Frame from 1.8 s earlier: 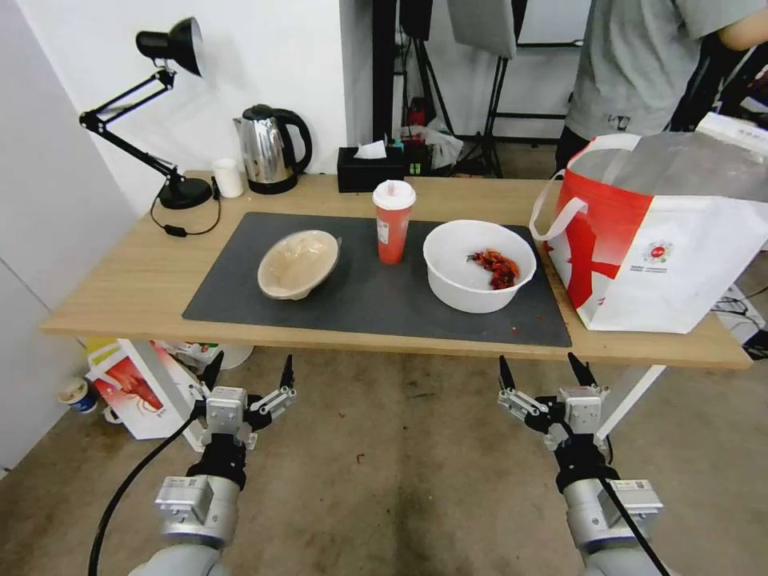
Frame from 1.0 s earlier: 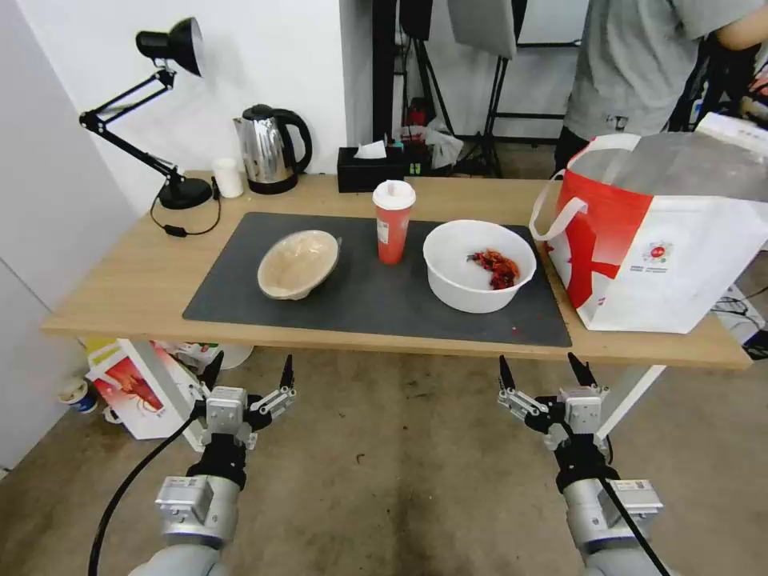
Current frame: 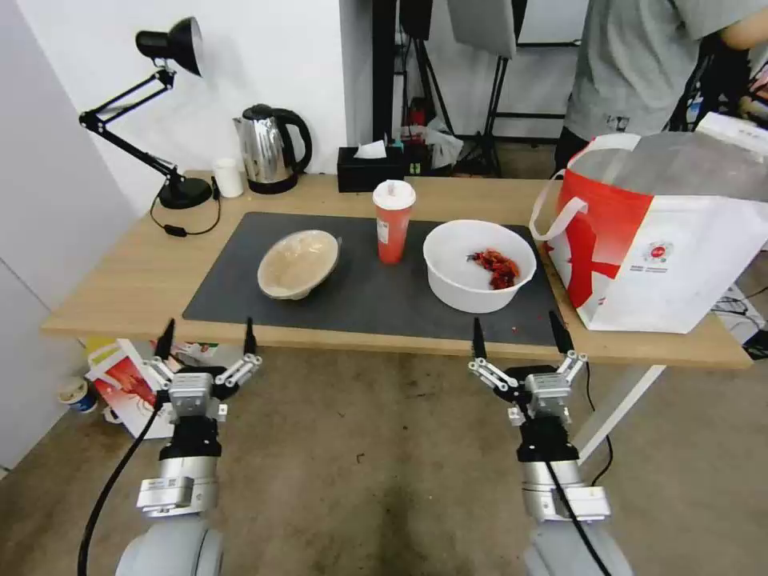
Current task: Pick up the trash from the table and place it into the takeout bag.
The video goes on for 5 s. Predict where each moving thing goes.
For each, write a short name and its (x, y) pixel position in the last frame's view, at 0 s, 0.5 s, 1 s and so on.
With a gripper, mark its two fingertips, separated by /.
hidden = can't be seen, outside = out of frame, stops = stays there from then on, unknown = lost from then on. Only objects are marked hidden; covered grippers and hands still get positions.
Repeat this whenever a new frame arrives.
robot's left gripper: (179, 323)/(252, 322) (135, 306)/(218, 301) (176, 267)/(259, 281) (200, 263)/(280, 287) (201, 269)/(281, 293) (211, 272)/(291, 295) (218, 275)/(297, 297) (238, 279)/(318, 304) (249, 284)/(330, 311) (246, 284)/(329, 312) (258, 286)/(341, 314)
robot's right gripper: (550, 315)/(479, 322) (533, 293)/(460, 308) (537, 292)/(467, 309) (533, 293)/(467, 317) (543, 265)/(482, 302) (532, 231)/(479, 279) (524, 242)/(486, 295) (538, 262)/(513, 316) (559, 251)/(536, 304) (551, 243)/(531, 296) (513, 244)/(497, 300)

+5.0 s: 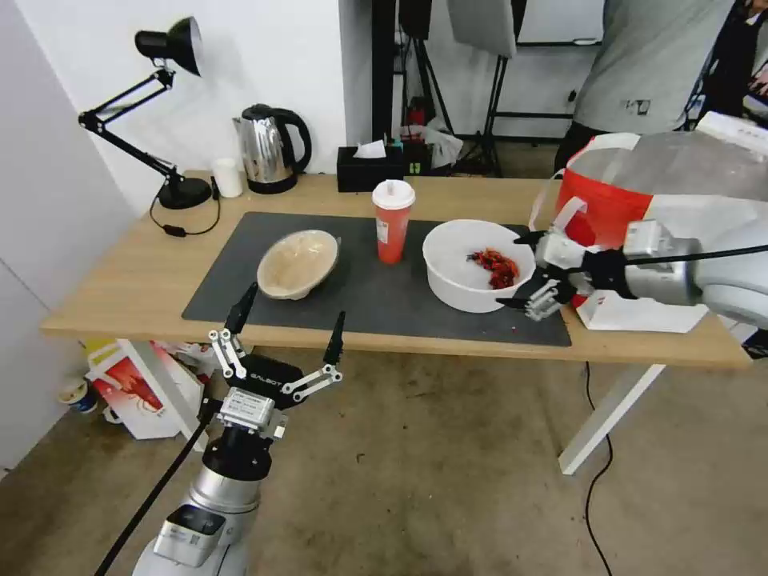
white plastic bowl with food scraps: (479, 265) (479, 265) (479, 265) (479, 265) (479, 265) (479, 265) (481, 266) (485, 268) (492, 262) (478, 239) (460, 223)
robot's left gripper: (258, 286)/(341, 314) (259, 287)/(342, 314) (257, 286)/(340, 313) (255, 284)/(338, 311) (247, 285)/(330, 310) (244, 285)/(327, 311) (238, 284)/(323, 310) (239, 282)/(324, 308) (241, 280)/(325, 306) (256, 284)/(334, 309) (257, 288)/(333, 312)
robot's right gripper: (513, 244)/(497, 300) (497, 240)/(482, 294) (481, 250)/(468, 301) (475, 259)/(463, 308) (472, 271)/(461, 318) (473, 277)/(463, 319) (465, 290)/(461, 306) (465, 300)/(465, 301) (467, 289)/(467, 290) (455, 271)/(455, 271) (433, 253)/(433, 253)

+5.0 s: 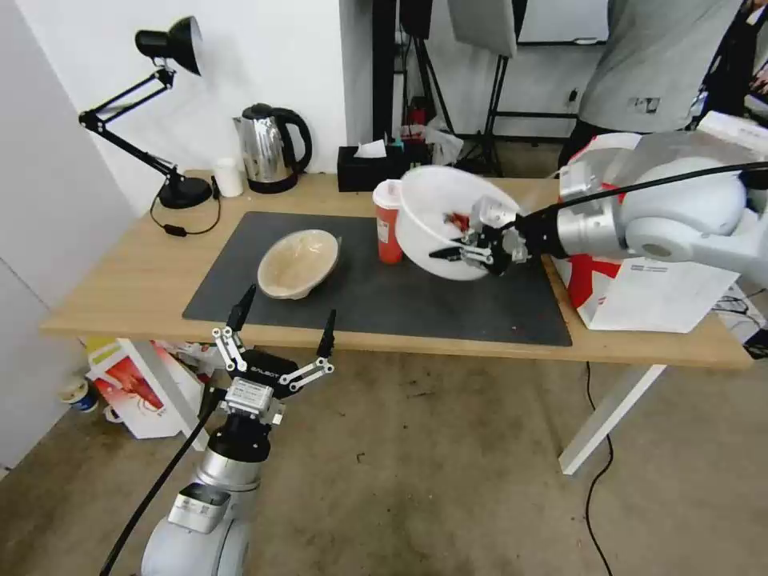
white plastic bowl with food scraps: (460, 223) (486, 203) (511, 181) (510, 166) (508, 151) (536, 112) (586, 101) (638, 112) (674, 110) (684, 112) (654, 175)
robot's left gripper: (257, 288)/(333, 312) (271, 291)/(344, 316) (282, 293)/(354, 318) (281, 294)/(353, 320) (272, 292)/(345, 317) (270, 291)/(343, 316) (268, 293)/(341, 317) (272, 296)/(344, 321) (270, 297)/(341, 322) stops
robot's right gripper: (433, 253)/(433, 253) (465, 238)/(465, 238) (495, 209)/(495, 209) (497, 199)/(497, 199) (483, 185)/(483, 185) (514, 144)/(514, 144) (561, 126)/(561, 126) (608, 139)/(608, 140) (644, 135)/(644, 135) (648, 138)/(648, 139) (660, 127)/(642, 147)

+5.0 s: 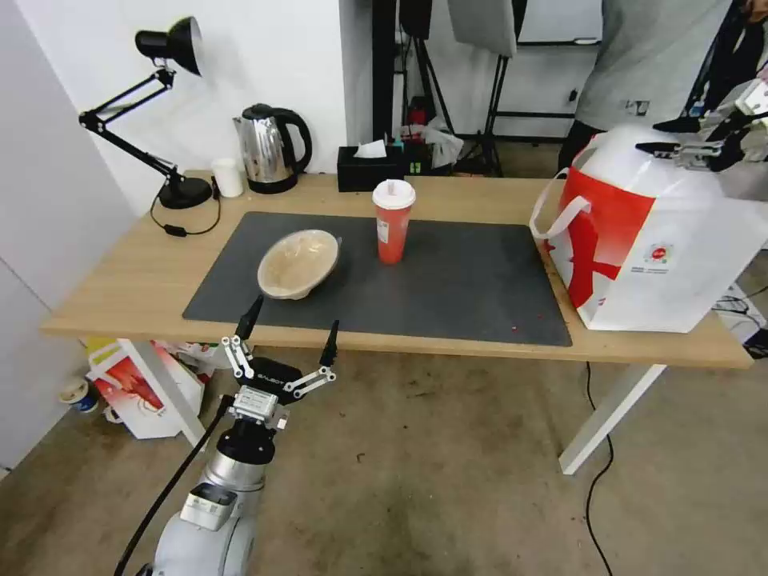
robot's left gripper: (265, 298)/(336, 323) (263, 297)/(335, 322) (261, 294)/(333, 317) (258, 292)/(330, 313) (254, 291)/(325, 308) (253, 289)/(324, 302) (241, 288)/(312, 299) (240, 289)/(311, 300) (238, 288)/(309, 299) (243, 288)/(315, 300) (257, 291)/(328, 305)
robot's right gripper: (660, 127)/(642, 147) (670, 118)/(630, 163) (624, 101)/(577, 148) (606, 106)/(547, 146) (642, 152)/(568, 182) (665, 232)/(583, 238) (638, 281)/(553, 277) (612, 301)/(529, 298) (588, 316)/(506, 314) (528, 325)/(457, 333) (487, 290)/(434, 305)

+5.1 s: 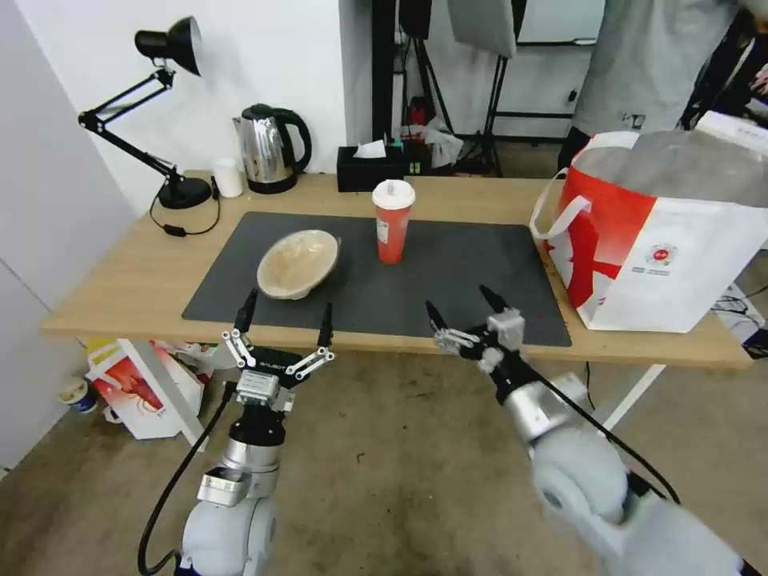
red cup with white lid: (392, 221) (392, 221) (392, 221) (392, 221) (392, 221) (392, 221) (392, 221) (395, 218) (398, 218) (409, 221) (451, 249)
robot's left gripper: (258, 292)/(328, 306) (246, 293)/(316, 306) (245, 295)/(315, 308) (243, 296)/(314, 309) (240, 297)/(311, 310) (237, 298)/(308, 310) (238, 298)/(308, 311) (237, 299)/(308, 311) (237, 296)/(307, 309) (236, 296)/(306, 308) (247, 294)/(314, 307)
robot's right gripper: (475, 285)/(424, 301) (444, 263)/(398, 279) (440, 245)/(396, 261) (430, 233)/(388, 248) (423, 222)/(382, 237) (410, 218)/(371, 232) (405, 218)/(366, 232) (402, 220)/(375, 229) (395, 224)/(385, 227) (402, 227)/(399, 228) (439, 256)/(437, 257)

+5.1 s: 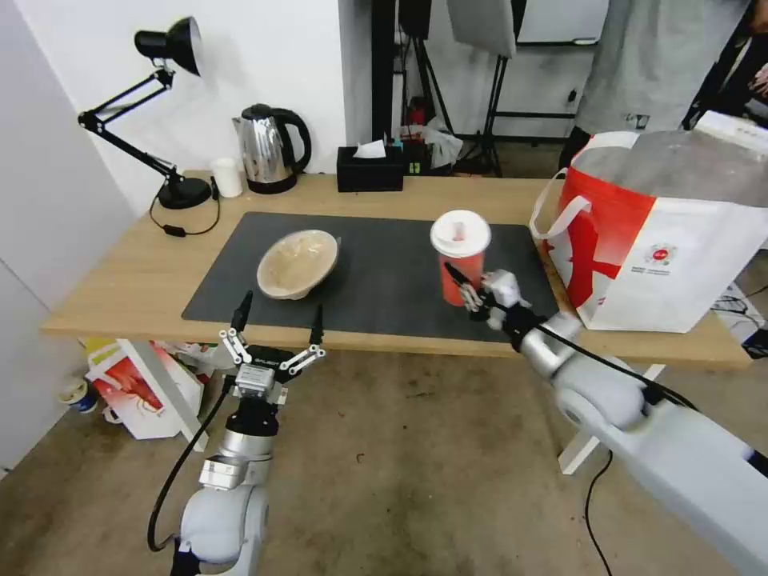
red cup with white lid: (461, 256) (517, 256) (547, 206) (619, 130) (697, 60) (674, 72) (658, 82) (654, 88) (674, 89) (673, 115) (659, 152)
robot's left gripper: (254, 293)/(320, 306) (266, 289)/(331, 303) (263, 290)/(328, 303) (266, 290)/(331, 304) (274, 291)/(339, 306) (273, 291)/(338, 307) (269, 294)/(333, 308) stops
robot's right gripper: (452, 263)/(449, 265) (500, 263)/(497, 265) (527, 214)/(523, 216) (593, 144)/(589, 147) (674, 80)/(669, 83) (655, 97)/(650, 99) (626, 98)/(622, 99) (639, 101)/(635, 102) (661, 97)/(657, 98) (676, 101)/(644, 112) (699, 105)/(631, 128)

